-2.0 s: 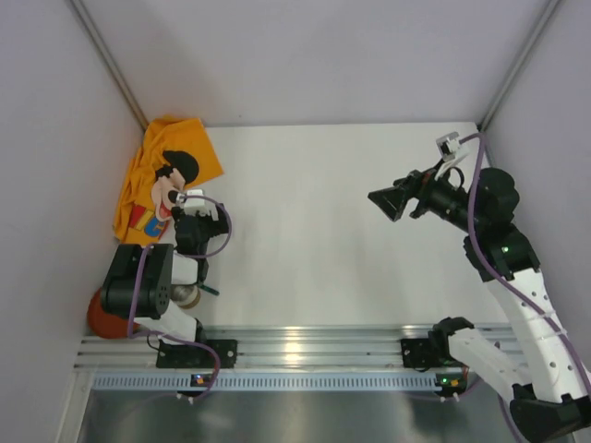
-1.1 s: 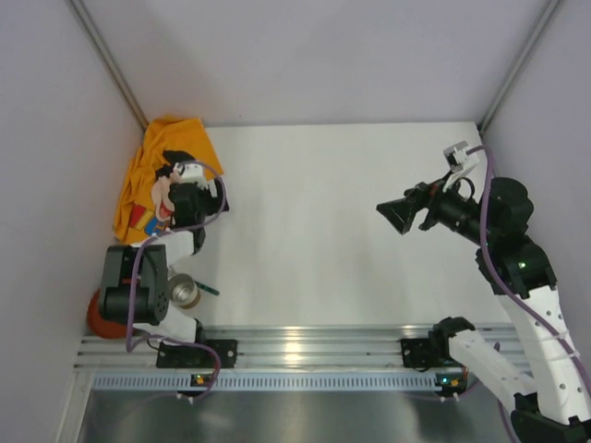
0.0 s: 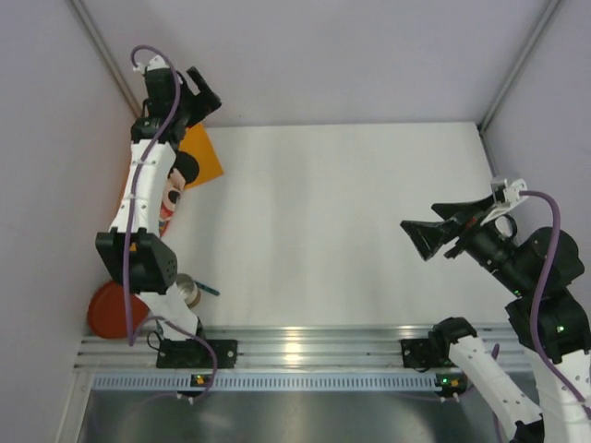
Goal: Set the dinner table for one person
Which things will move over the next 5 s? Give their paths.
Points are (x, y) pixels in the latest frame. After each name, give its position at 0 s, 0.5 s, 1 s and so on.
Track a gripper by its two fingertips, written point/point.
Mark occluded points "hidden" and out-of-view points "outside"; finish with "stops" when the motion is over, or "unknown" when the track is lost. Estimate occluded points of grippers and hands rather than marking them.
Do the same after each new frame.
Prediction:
orange Mickey Mouse placemat: (164, 181) (164, 181) (164, 181) (164, 181) (168, 182) (200, 193) (275, 208) (317, 220) (323, 218) stops
green-handled spoon: (186, 279) (186, 279) (186, 279) (186, 279) (186, 279) (191, 280) (221, 290) (249, 302) stops
robot's left gripper: (194, 118)/(220, 101) (201, 179)/(229, 173) (204, 181)/(230, 178) (198, 178)/(221, 172) (219, 174)/(219, 174) (287, 203)/(287, 203) (376, 256)/(376, 256) (405, 266)/(405, 266) (373, 247)/(405, 253) (262, 284)/(291, 278) (230, 311)/(254, 299)
robot's right gripper: (403, 219)/(432, 204) (393, 216)/(421, 208) (385, 208)/(413, 204) (377, 204)/(405, 202) (372, 205)/(400, 202) (387, 225)/(416, 217) (408, 258)/(439, 251) (428, 285)/(460, 279) (430, 292)/(462, 287) (421, 293)/(452, 288) (417, 292)/(448, 285)

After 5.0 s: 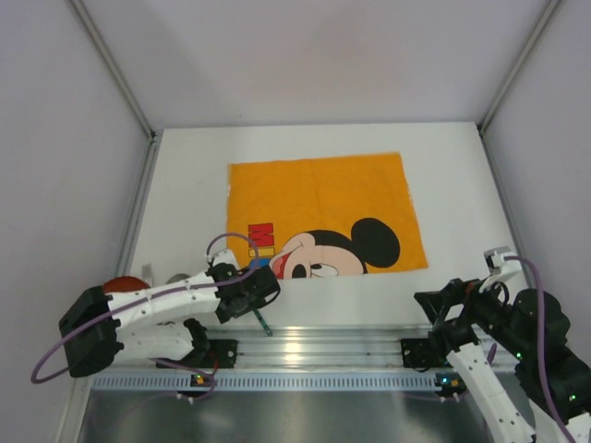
green-handled spoon: (249, 302) (249, 302) (253, 301) (325, 226) (386, 209) (388, 214) stops
metal cup: (183, 291) (183, 291) (183, 291) hidden (183, 291) (183, 291) (183, 291) (183, 291) (183, 291) (183, 291) (188, 277)
robot's left gripper: (229, 312)/(252, 301) (242, 307)/(260, 299) (252, 298)/(253, 298) (325, 219)/(326, 219) (386, 210)/(387, 209) (385, 212)/(396, 210) (342, 202)/(361, 199) (202, 225)/(223, 208) (179, 271)/(198, 252) (185, 285)/(200, 272) (194, 278)/(201, 273)
robot's right gripper: (417, 292)/(448, 285) (414, 293)/(444, 285) (411, 292)/(441, 286) (414, 290)/(446, 285) (434, 289)/(470, 285) (436, 288)/(472, 283) (415, 265)/(448, 252) (366, 207)/(397, 206) (359, 244)/(388, 246) (366, 248)/(396, 249) (366, 250)/(396, 250)

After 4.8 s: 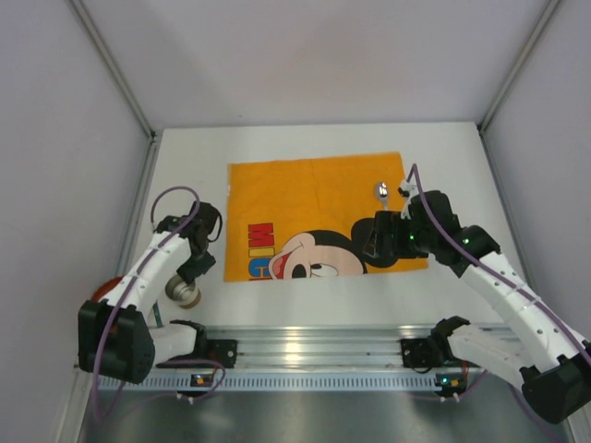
metal cup: (183, 291) (197, 251) (251, 189) (350, 174) (366, 169) (375, 167) stops
robot's left gripper: (191, 282)/(201, 273) (199, 269)/(199, 269) (263, 179)/(263, 179) (373, 165)/(373, 165) (368, 164)/(370, 164) (380, 161)/(407, 161) (380, 157)/(408, 159) (206, 172)/(235, 155) (127, 278)/(148, 251) (132, 289)/(149, 260) (146, 305)/(157, 278)
robot's right gripper: (365, 249)/(396, 249) (368, 252)/(399, 252) (381, 254)/(413, 255) (402, 268)/(436, 275) (404, 271)/(439, 280) (403, 272)/(437, 283) (400, 274)/(434, 285) (383, 259)/(415, 265) (376, 264)/(408, 266) (381, 273)/(413, 273) (385, 278)/(418, 276)

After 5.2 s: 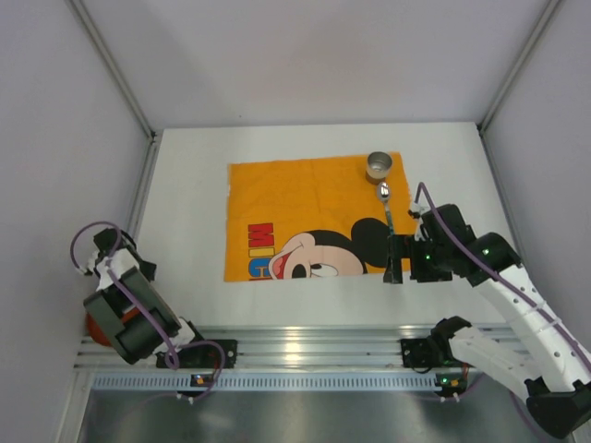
red plate: (117, 315) (154, 267) (188, 194) (187, 188) (187, 188) (187, 188) (187, 188) (185, 190) (181, 193) (199, 186) (235, 172)
green-handled fork: hidden (183, 248) (221, 205) stops
robot's left gripper: (147, 299)/(154, 281) (168, 246)/(174, 239) (210, 199)/(222, 190) (185, 194)/(206, 182) (185, 212)/(208, 203) (196, 217)/(214, 211) (192, 197)/(212, 192) (199, 202)/(216, 200) (201, 202)/(212, 201) (203, 198)/(203, 198) (200, 169)/(200, 169)
robot's right gripper: (385, 279)/(418, 277) (386, 277)/(419, 277) (388, 276)/(422, 279) (383, 267)/(416, 272) (380, 266)/(413, 271) (378, 261)/(411, 264) (374, 259)/(408, 259) (372, 258)/(405, 258) (373, 261)/(406, 259) (372, 260)/(405, 259) (374, 254)/(406, 254)

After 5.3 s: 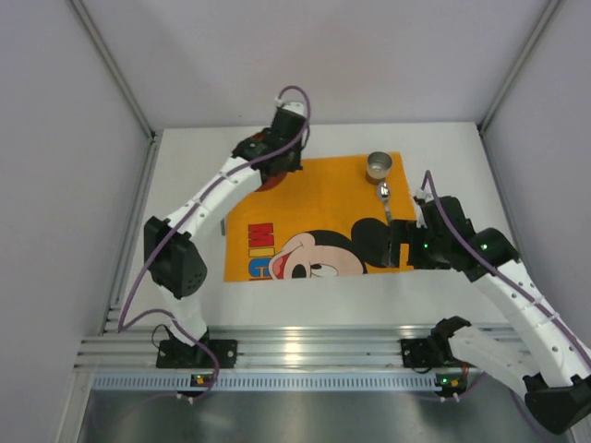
red plate: (260, 162) (308, 212) (319, 222) stops
green-handled fork: (220, 205) (220, 205) (220, 205) (220, 205) (218, 204) (214, 202) (225, 200) (257, 216) (259, 221) stops
robot's left gripper: (290, 162)/(290, 162) (347, 226)/(347, 226) (336, 229)/(355, 234) (230, 186)/(257, 181) (201, 217)/(224, 212) (214, 208)/(215, 208) (228, 199)/(229, 199) (260, 225)/(260, 225) (260, 227)/(262, 224) (229, 223)/(246, 211) (193, 207)/(215, 196)
robot's right gripper: (385, 260)/(419, 261) (407, 283)/(441, 286) (411, 287)/(444, 290) (406, 293)/(440, 297) (394, 288)/(428, 292) (381, 275)/(415, 279) (377, 270)/(410, 275) (383, 281)/(415, 286) (387, 290)/(418, 296) (391, 296)/(422, 302) (396, 278)/(425, 282)

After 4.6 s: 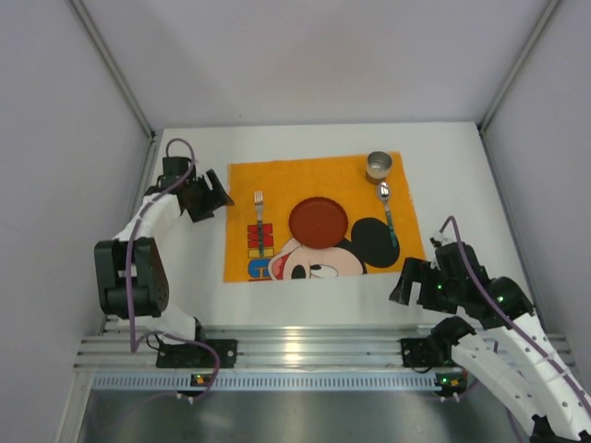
robot's left gripper: (215, 215)/(233, 204) (188, 215)/(205, 205) (178, 243)/(208, 235) (191, 228)/(219, 224) (194, 219)/(222, 216) stops
robot's right gripper: (392, 297)/(423, 303) (404, 269)/(430, 271) (430, 282)/(453, 286) (433, 262)/(458, 266) (384, 225)/(412, 225) (299, 238)/(326, 209) (347, 257)/(379, 242) (350, 230)/(385, 216) (408, 206)/(440, 206) (410, 213)/(441, 214) (412, 204)/(444, 204)

